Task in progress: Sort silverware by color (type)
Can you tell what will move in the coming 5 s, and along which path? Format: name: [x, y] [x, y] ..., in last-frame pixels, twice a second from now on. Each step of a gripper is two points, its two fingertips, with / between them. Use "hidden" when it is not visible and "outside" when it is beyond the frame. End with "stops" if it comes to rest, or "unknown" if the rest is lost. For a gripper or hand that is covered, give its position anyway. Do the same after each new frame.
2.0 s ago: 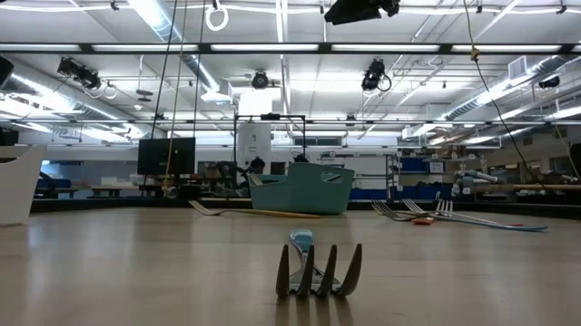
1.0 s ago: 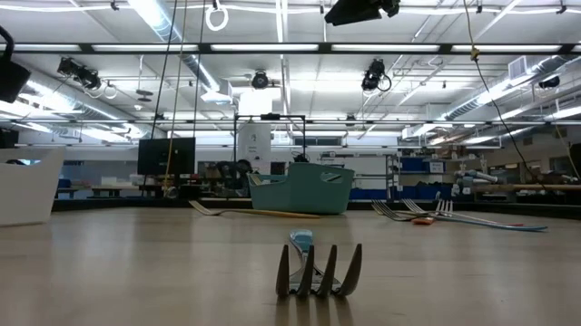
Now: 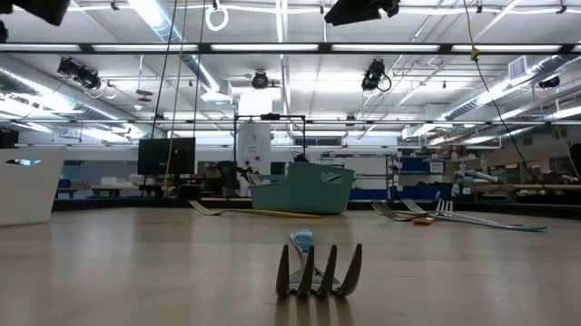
yellow-handled fork: [252, 212] [252, 212] [252, 212] [252, 212] [252, 212] [252, 212] [252, 212] [252, 210] [251, 200] [268, 178] [298, 147]
robot's left gripper: outside [32, 95]/[30, 87] [94, 100]/[93, 91] [167, 105]/[164, 100] [215, 120]/[213, 119] [238, 151]/[234, 154] [243, 186]/[237, 188] [240, 215]/[235, 217] [238, 216]/[238, 216] [257, 167]/[256, 166] [289, 141]/[289, 141]
robot's right gripper: [327, 21]/[333, 24] [330, 29]/[337, 32] [339, 42]/[345, 45] [347, 45]/[353, 49] [352, 61]/[358, 65] [357, 64]/[362, 68] [359, 59]/[364, 63] stops

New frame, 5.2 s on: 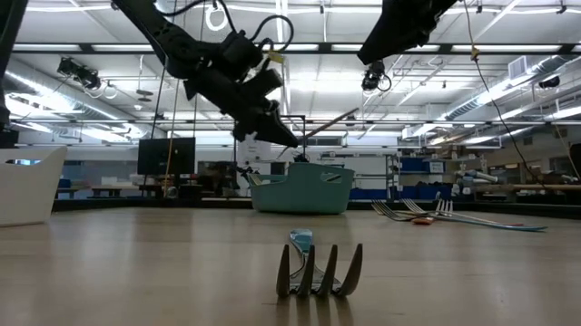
yellow-handled fork: [310, 135] [306, 148] [304, 159] [306, 156] [310, 151] [306, 160] [308, 178] stops
robot's left gripper: [298, 143]/[298, 144] [299, 151]/[299, 151] [297, 159]/[297, 160] [295, 160]/[295, 161] [305, 156]/[305, 157] [301, 161]/[301, 162] [299, 166]/[297, 171] [304, 123]/[303, 126] [300, 120]/[298, 124] [284, 114]/[279, 118] [268, 116]/[258, 122]
robot's right gripper: [359, 58]/[364, 63] [359, 57]/[364, 60] [358, 54]/[363, 58] [357, 53]/[362, 57] [356, 52]/[361, 57] [357, 51]/[361, 56] [356, 51]/[361, 56] [357, 51]/[361, 56] [359, 49]/[361, 57] [364, 65]/[367, 72] [356, 108]/[358, 113]

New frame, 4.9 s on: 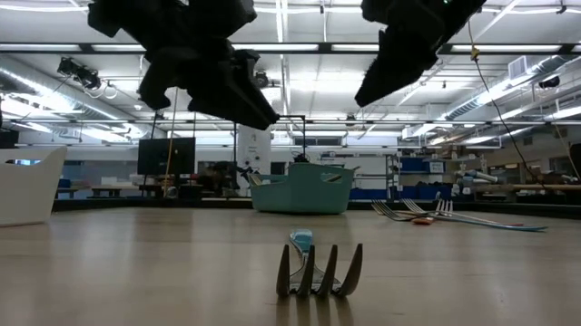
robot's left gripper: [275, 120]/[266, 125] [259, 82]/[242, 83] outside outside [184, 17]/[165, 10] [196, 26]/[180, 20] [198, 24]/[183, 18] [196, 31]/[181, 25] [196, 31]/[181, 25] [196, 33]/[181, 25] [216, 90]/[208, 92]
robot's right gripper: [358, 100]/[361, 104] [337, 97]/[339, 103] [329, 44]/[335, 52] [335, 37]/[342, 43] [364, 99]/[369, 98] [392, 166]/[401, 164] [430, 200]/[440, 198] [454, 216]/[461, 214] [455, 216]/[459, 215] [456, 215]/[456, 215] [434, 195]/[435, 195]

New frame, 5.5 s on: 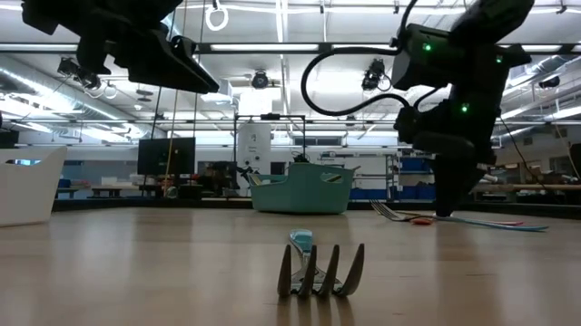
red-handled fork: [448, 216] [446, 215] [432, 201] [390, 165] [358, 143] [349, 139] [339, 133] [329, 128] [327, 123] [326, 120] [308, 114]
robot's left gripper: [217, 89]/[209, 89] [217, 88]/[209, 89] [214, 85]/[204, 84] [236, 95]/[222, 107] [269, 87]/[259, 108] [298, 106]/[291, 129] [311, 110]/[305, 134] [313, 116]/[309, 127] [314, 118]/[314, 119] [313, 121]/[313, 122] [299, 116]/[299, 117]
robot's right gripper: [440, 215]/[444, 214] [443, 219]/[445, 219] [430, 201]/[430, 201] [375, 161]/[375, 161] [349, 142]/[349, 142] [335, 133]/[336, 134] [327, 128]/[328, 129] [320, 124]/[320, 124] [316, 119]/[318, 123] [323, 100]/[329, 113] [372, 83]/[376, 91]

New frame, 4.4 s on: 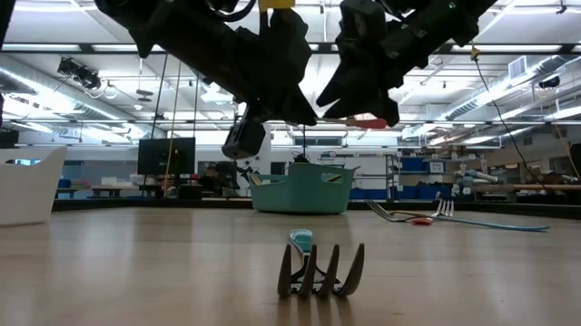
red-handled fork: [329, 120] [316, 118] [275, 101] [234, 85] [177, 82] [133, 103] [86, 89] [54, 78] [35, 78] [28, 86] [24, 104]
robot's left gripper: [314, 119]/[314, 120] [305, 119]/[304, 120] [271, 103]/[271, 104] [227, 96]/[227, 96] [173, 90]/[173, 91] [127, 113]/[127, 114] [83, 100]/[83, 100] [21, 93]/[20, 93] outside outside outside
robot's right gripper: [318, 104]/[324, 117] [367, 89]/[371, 98] [377, 78]/[381, 82] [376, 88]/[381, 89] [366, 80]/[372, 82] [349, 49]/[355, 52] [345, 30]/[352, 33] stops

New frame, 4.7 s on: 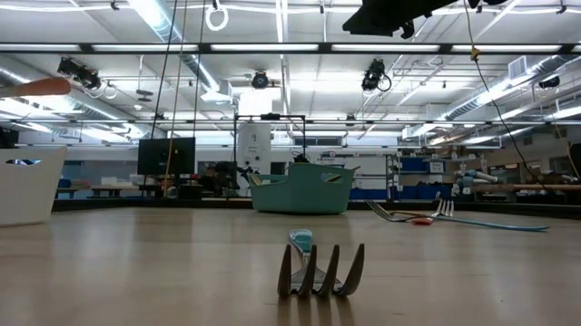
red-handled fork: [25, 90] [22, 113] [19, 136] [16, 159] hidden hidden hidden hidden hidden hidden hidden
robot's left gripper: outside outside outside outside outside outside outside outside [61, 96]/[50, 98] [120, 93]/[108, 97] [162, 93]/[150, 99]
robot's right gripper: [344, 27]/[350, 31] [343, 28]/[350, 31] [343, 28]/[350, 32] [342, 28]/[349, 32] [342, 28]/[349, 32] [342, 31]/[349, 34] [342, 30]/[348, 34] [340, 35]/[346, 39] [344, 51]/[350, 54] [354, 71]/[359, 75] [374, 92]/[378, 96]

